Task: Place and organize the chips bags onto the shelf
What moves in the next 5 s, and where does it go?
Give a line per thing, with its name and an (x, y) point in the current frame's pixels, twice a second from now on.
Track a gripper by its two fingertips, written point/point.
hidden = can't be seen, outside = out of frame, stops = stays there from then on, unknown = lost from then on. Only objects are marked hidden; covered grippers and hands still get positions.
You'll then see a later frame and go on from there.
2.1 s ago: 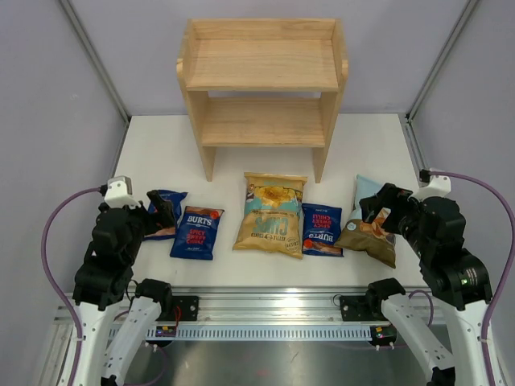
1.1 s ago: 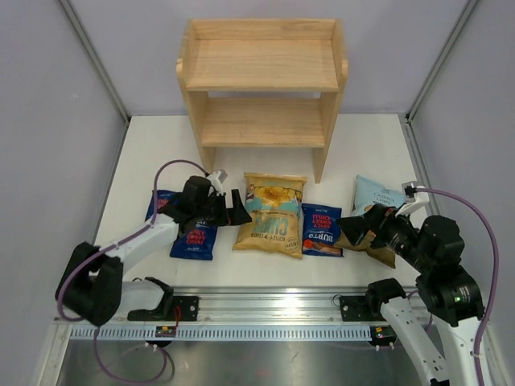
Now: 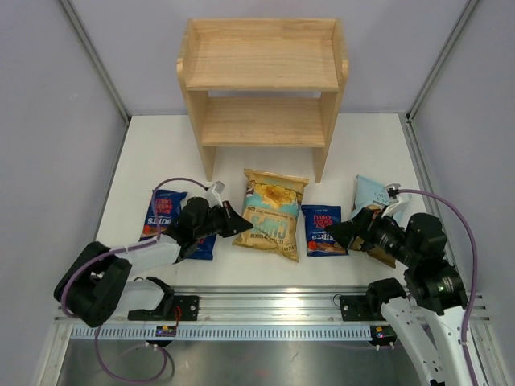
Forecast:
yellow and teal chips bag: (272, 213) (262, 199) (271, 197) (280, 198) (286, 182) (271, 157) (249, 128) (239, 115) stops
robot's left gripper: (252, 224)/(252, 224) (250, 214)/(250, 214) (260, 217)/(260, 217) (268, 220)/(268, 220) (244, 203)/(249, 206) (181, 206)/(205, 205) (155, 219)/(183, 219) (153, 223)/(180, 224) stops
robot's right gripper: (326, 227)/(344, 224) (305, 233)/(314, 237) (300, 228)/(304, 231) (296, 229)/(297, 230) (299, 216)/(300, 215) (285, 179)/(288, 179) (255, 148)/(259, 150) (244, 134)/(252, 137) (255, 141)/(262, 143) (252, 133)/(256, 133) (255, 138)/(275, 141)

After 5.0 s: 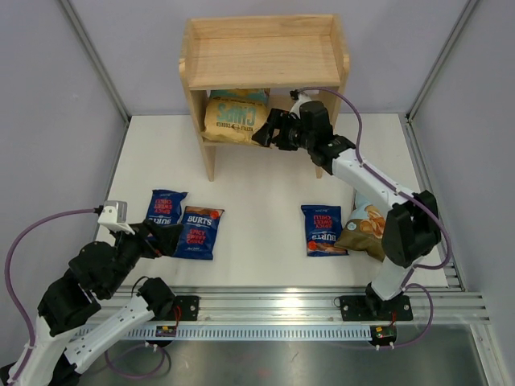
light blue and brown cassava chips bag: (374, 220) (374, 220) (374, 220) (374, 220) (375, 220) (372, 220) (362, 217) (319, 193) (279, 177) (277, 178) (286, 177)
robot's left gripper: (154, 223)/(181, 224) (170, 220)/(198, 223) (256, 216)/(278, 224) (328, 203)/(349, 209) (348, 221)/(370, 227) (365, 228)/(369, 229) (353, 234)/(356, 235) (314, 211)/(317, 213) (270, 192)/(273, 194) (276, 202)/(279, 203) (277, 201)/(286, 204)
robot's right gripper: (254, 138)/(273, 140) (288, 160)/(312, 160) (345, 200)/(373, 203) (369, 222)/(396, 223) (370, 235)/(393, 231) (369, 240)/(391, 234) (372, 240)/(393, 235) (347, 240)/(365, 230) (316, 229)/(329, 221) (300, 213)/(304, 207) (304, 203)/(305, 201)

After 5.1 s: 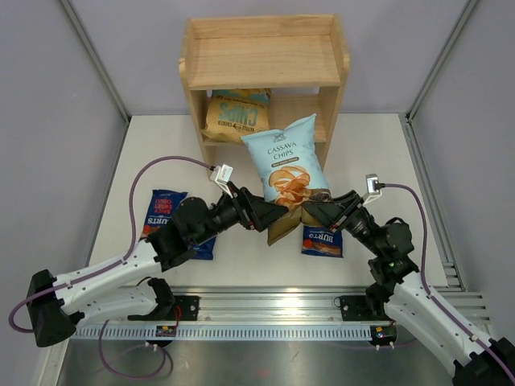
light blue and brown cassava chips bag: (289, 177) (285, 162) (287, 135) (289, 111) (288, 105) (293, 108) (296, 109) stops
robot's left gripper: (272, 201)/(286, 207) (225, 208)/(245, 211) (186, 214)/(208, 219) (174, 219)/(198, 228) (174, 225)/(198, 235) (178, 226)/(200, 237) (179, 227)/(200, 238) (179, 227)/(200, 238) (186, 224)/(211, 233) (249, 217)/(274, 224) (295, 225)/(316, 229)
robot's right gripper: (304, 202)/(305, 200) (298, 185)/(300, 184) (294, 167)/(296, 169) (298, 129)/(300, 133) (297, 116)/(300, 124) (303, 124)/(308, 139) (311, 133)/(313, 138) (310, 126)/(312, 133) (321, 119)/(327, 140) (332, 159)/(351, 174) (342, 209)/(364, 212)

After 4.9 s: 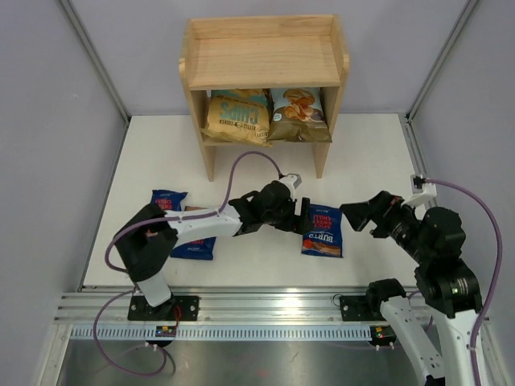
dark blue Burts chips bag: (323, 231) (322, 231) (315, 231) (297, 215) (295, 213) (301, 218) (306, 199) (308, 148) (305, 72) (304, 54) (306, 62)
robot's left gripper: (292, 223)/(313, 228) (306, 227)/(320, 229) (302, 234)/(302, 234) (282, 215)/(282, 215) (286, 222)/(286, 222) (290, 223)/(291, 224) (239, 208)/(257, 212) (201, 214)/(230, 214) (185, 217)/(213, 222) (177, 220)/(206, 225) (174, 222)/(202, 227)
robot's right gripper: (343, 205)/(365, 208) (340, 225)/(360, 224) (337, 232)/(354, 231) (316, 236)/(325, 241) (315, 221)/(317, 229) (315, 220)/(316, 221) (317, 204)/(317, 204) (322, 145)/(322, 145) (318, 62)/(318, 62) (301, 57)/(301, 58) (317, 69)/(317, 70)

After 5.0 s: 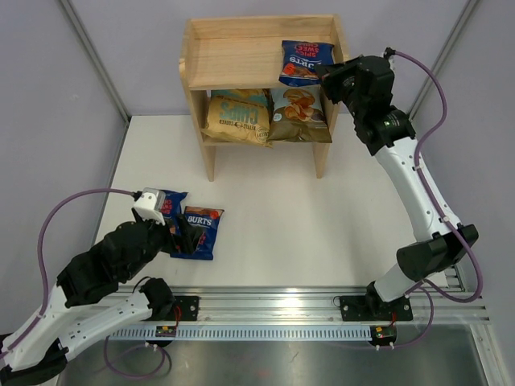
dark blue Burts chips bag: (307, 63) (305, 61) (304, 59) (303, 53) stops
dark blue Burts chips bag: (197, 233) (197, 233) (197, 233) (197, 233) (197, 233) (197, 233) (197, 233) (197, 233) (197, 234) (211, 245) (234, 224)
robot's left gripper: (174, 222)/(202, 227) (173, 222)/(201, 228) (173, 222)/(201, 228) (173, 223)/(200, 229) (168, 222)/(199, 224) (156, 218)/(186, 210) (163, 217)/(193, 213) (167, 215)/(196, 214) (171, 215)/(199, 215) (172, 215)/(199, 216) (195, 219)/(215, 220)
robot's right gripper: (317, 68)/(317, 69) (316, 64)/(320, 75) (321, 80)/(322, 82) (318, 69)/(318, 72) (323, 58)/(329, 82) (317, 136)/(334, 145) (273, 215)/(287, 221) (222, 220)/(236, 223) (212, 213)/(217, 215) (228, 223)/(228, 223) (265, 186)/(265, 186)

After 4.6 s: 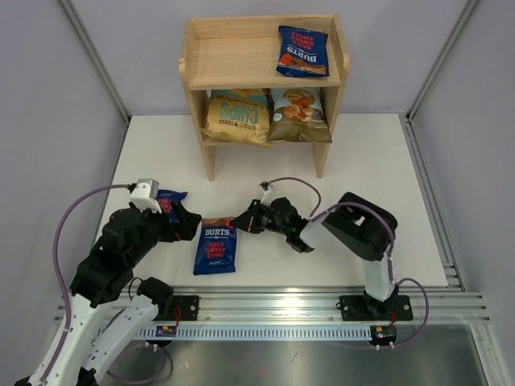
dark blue Burts chips bag: (216, 246) (239, 218) (258, 193) (258, 196) (260, 196) (255, 173) (238, 104) (236, 56) (250, 48) (260, 51) (263, 53)
robot's left gripper: (173, 215)/(200, 216) (201, 219)/(219, 220) (231, 208)/(236, 210) (247, 205)/(254, 206) (250, 195)/(250, 195) (248, 182)/(248, 182) (222, 100)/(222, 100) (241, 40)/(241, 40) (247, 42)/(247, 42) (257, 49)/(259, 47) (241, 58)/(260, 43)
robot's right gripper: (232, 222)/(232, 222) (273, 183)/(273, 183) (290, 179)/(290, 179) (289, 183)/(289, 183) (290, 184)/(290, 185) (316, 188)/(323, 188) (337, 195)/(347, 197) (350, 202)/(361, 204) (366, 208)/(374, 209) (370, 212)/(378, 214) (369, 214)/(377, 215)

